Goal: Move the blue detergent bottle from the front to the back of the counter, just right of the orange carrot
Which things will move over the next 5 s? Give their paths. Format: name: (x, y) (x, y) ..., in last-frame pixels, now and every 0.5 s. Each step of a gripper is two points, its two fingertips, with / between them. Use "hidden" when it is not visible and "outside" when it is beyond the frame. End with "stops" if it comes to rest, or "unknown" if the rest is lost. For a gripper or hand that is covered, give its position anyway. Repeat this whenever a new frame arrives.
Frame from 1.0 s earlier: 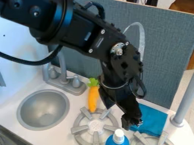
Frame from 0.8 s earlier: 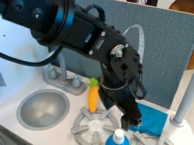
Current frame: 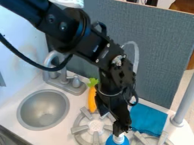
blue detergent bottle: (118, 143) (118, 143) (118, 143) (118, 143) (119, 141) (121, 137) (122, 124) (117, 99) (115, 91) (113, 89) (111, 91)
black robot gripper: (102, 116)/(117, 136) (107, 121)/(120, 141) (109, 125)/(121, 144) (112, 130)/(121, 144) (115, 130)/(123, 140) (117, 120)/(125, 129) (116, 104)/(125, 111) (109, 83)/(119, 86) (107, 78)/(118, 79) (106, 79)/(117, 78) (105, 80)/(116, 80)

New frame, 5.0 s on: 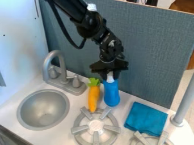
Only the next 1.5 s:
black robot gripper: (105, 80)/(116, 80) (104, 76)/(118, 77) (103, 72)/(120, 75) (103, 68)/(122, 72)

